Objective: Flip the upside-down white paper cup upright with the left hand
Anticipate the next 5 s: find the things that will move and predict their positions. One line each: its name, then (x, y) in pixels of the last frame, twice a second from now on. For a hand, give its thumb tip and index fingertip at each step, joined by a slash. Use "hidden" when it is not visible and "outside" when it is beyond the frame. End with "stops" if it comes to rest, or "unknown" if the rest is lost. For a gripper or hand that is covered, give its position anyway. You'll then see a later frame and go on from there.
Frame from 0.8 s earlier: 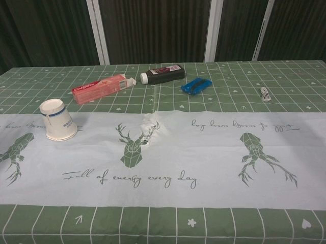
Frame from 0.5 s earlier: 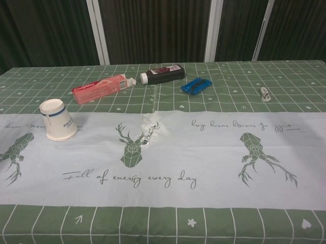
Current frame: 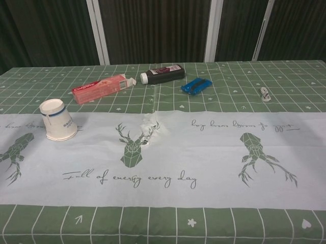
white paper cup: (58, 121) (58, 121) (58, 121) (58, 121) (58, 120) (59, 118) (68, 114) (83, 115) (88, 125) stops
left robot hand: outside (17, 107)/(47, 48) (56, 119)/(90, 75) (50, 124)/(87, 84) (47, 123)/(78, 92) (46, 119)/(69, 96) (55, 117)/(69, 96) (72, 122)/(78, 99) (77, 133)/(80, 110) (68, 135)/(76, 100) (60, 137)/(75, 92)

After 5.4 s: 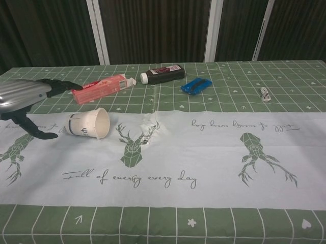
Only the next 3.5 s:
white paper cup: (89, 124) (89, 124) (89, 124) (89, 124) (93, 119) (101, 111) (93, 105) (87, 113)
left robot hand: (57, 136)/(82, 88) (74, 139)/(104, 97) (82, 139)/(108, 99) (82, 138)/(105, 102) (88, 132)/(102, 101) (97, 122)/(101, 95) (89, 116)/(87, 86) (85, 124)/(80, 94)

